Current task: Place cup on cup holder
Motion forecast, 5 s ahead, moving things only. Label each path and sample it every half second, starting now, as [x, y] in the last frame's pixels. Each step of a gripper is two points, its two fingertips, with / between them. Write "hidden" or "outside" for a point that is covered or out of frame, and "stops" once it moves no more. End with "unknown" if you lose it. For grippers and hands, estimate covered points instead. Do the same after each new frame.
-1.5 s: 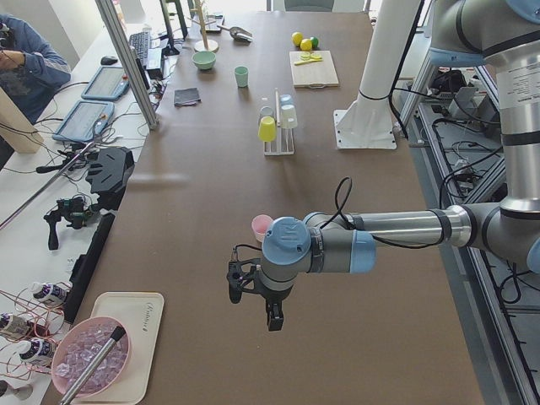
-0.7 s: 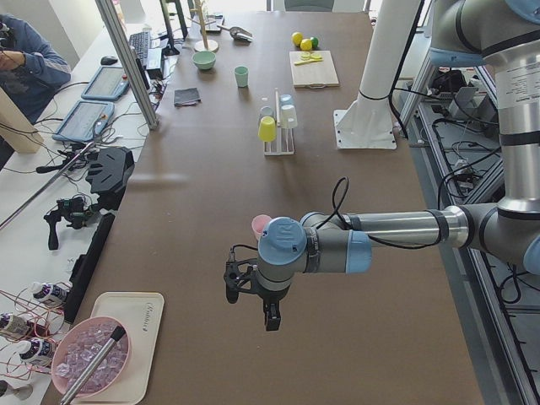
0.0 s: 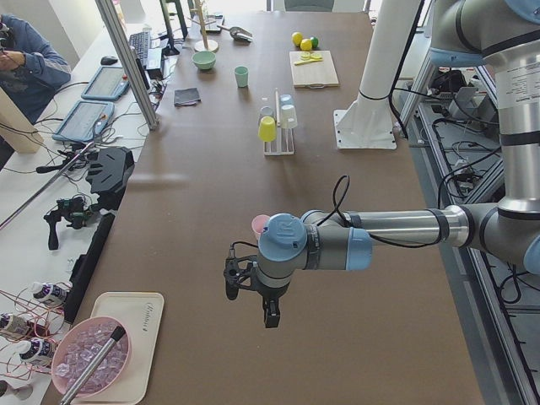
robot's left gripper: [267, 320]/[265, 286] [268, 319]/[266, 285] [269, 319]/[267, 286] [267, 318]/[266, 285] [245, 296]/[248, 267] [227, 266]/[237, 243] [215, 243]/[226, 223] [209, 230]/[223, 211] [214, 223]/[230, 207] [222, 218]/[238, 204] [235, 223]/[253, 209]
robot's right gripper: [268, 2]/outside [268, 2]/outside [268, 3]/outside [265, 4]/outside [257, 10]/[256, 4] [245, 28]/[242, 21] [235, 46]/[234, 38] [219, 57]/[219, 48] [214, 68]/[215, 58] [217, 77]/[218, 68] [221, 80]/[222, 72]

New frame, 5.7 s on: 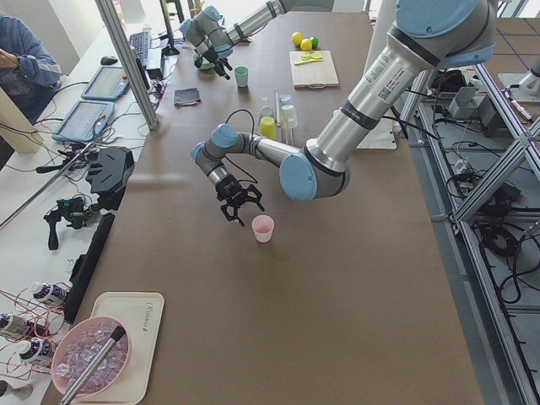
pink cup: [263, 229] [264, 229] [265, 229] [265, 230] [266, 230] [261, 225] [248, 207] [231, 175] [237, 146] [251, 118] [265, 97]
green cup: [241, 77] [241, 77] [241, 77] [241, 77] [241, 77] [242, 76] [238, 72] [227, 64] [217, 62] [208, 62] [201, 62]
robot's left gripper: [246, 227]/[264, 213] [253, 231]/[271, 217] [257, 234]/[275, 219] [260, 238]/[278, 224] [263, 240]/[280, 226] [262, 236]/[276, 226] [243, 220]/[258, 210] [221, 183]/[238, 178] [218, 145]/[234, 144] [235, 117]/[250, 118] [256, 106]/[268, 104]
robot's right gripper: [228, 81]/[230, 73] [232, 85]/[234, 76] [235, 86]/[237, 78] [238, 85]/[240, 76] [240, 86]/[241, 77] [241, 86]/[242, 78] [239, 83]/[240, 76] [226, 75]/[228, 69] [213, 62]/[213, 58] [204, 63]/[202, 59] [199, 68]/[195, 65]

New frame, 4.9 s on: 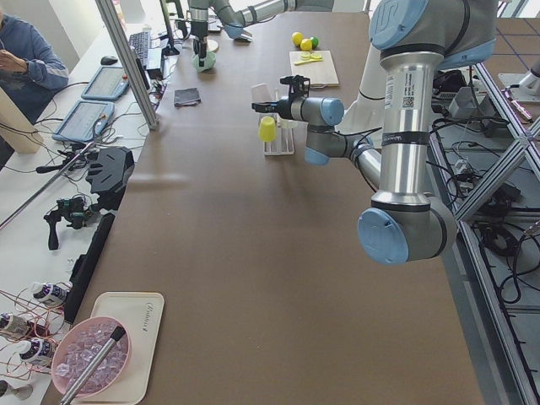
pink cup: [262, 96] [278, 99] [290, 102] [291, 105] [291, 106] [290, 107] [290, 120] [290, 127] stops
green cup: [201, 62] [201, 62] [208, 68] [226, 81] [239, 84] [253, 86] [256, 91] [257, 94] [259, 95] [261, 96] [263, 99]
robot's left gripper: [251, 107]/[264, 106] [271, 107]/[282, 103] [284, 112]/[293, 107] [283, 115]/[293, 109] [283, 117]/[292, 111] [283, 117]/[292, 111] [283, 118]/[295, 110] [279, 116]/[292, 108] [246, 124]/[261, 119] [207, 154]/[225, 148] [185, 204]/[202, 189]
robot's right gripper: [200, 69]/[196, 66] [195, 61]/[189, 59] [205, 73]/[196, 71] [228, 83]/[216, 82] [247, 79]/[235, 80] [259, 86]/[246, 88] [257, 93]/[245, 94] [259, 95]/[247, 97] [263, 98]/[251, 100] stops

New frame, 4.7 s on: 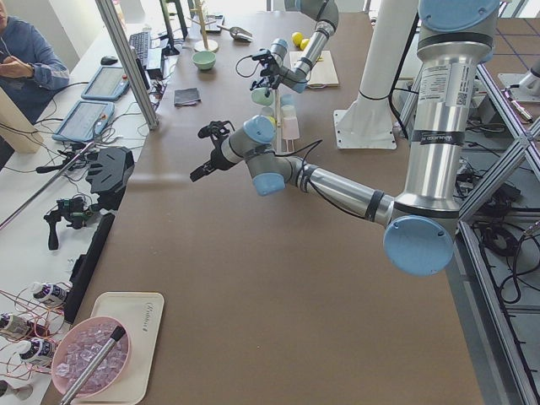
robot's left gripper: [194, 176]/[212, 166] [184, 227]/[199, 208] [197, 245]/[206, 222] [210, 255]/[213, 229] [213, 260]/[215, 233] [216, 264]/[217, 235] [218, 286]/[222, 256] [220, 297]/[224, 266] [223, 294]/[226, 264] stops
robot's right gripper: [264, 98]/[252, 100] [265, 96]/[253, 98] [266, 95]/[253, 97] [264, 83]/[247, 86] [227, 65]/[214, 63] [212, 61]/[205, 56] [229, 50]/[227, 43] [239, 34]/[239, 23] [258, 17]/[258, 8] [266, 15]/[267, 9] [253, 16]/[255, 10]

